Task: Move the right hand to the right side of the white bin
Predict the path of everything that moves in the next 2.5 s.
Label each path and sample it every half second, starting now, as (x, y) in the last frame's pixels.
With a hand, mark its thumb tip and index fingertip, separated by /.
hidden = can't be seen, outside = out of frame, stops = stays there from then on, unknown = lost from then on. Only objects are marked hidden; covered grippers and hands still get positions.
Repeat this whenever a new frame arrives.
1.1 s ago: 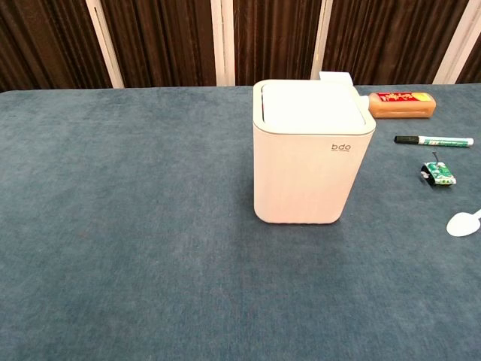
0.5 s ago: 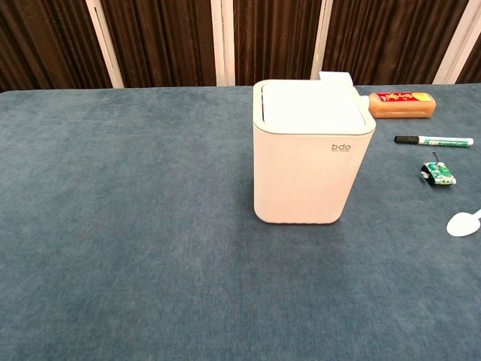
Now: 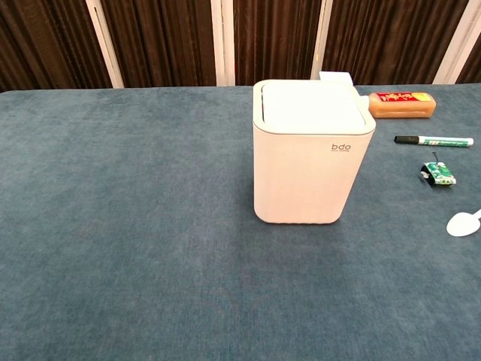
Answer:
robot hand: outside outside (455, 142)/(385, 64) (423, 159)/(352, 87) (393, 170)/(327, 106) (381, 171)/(321, 119)

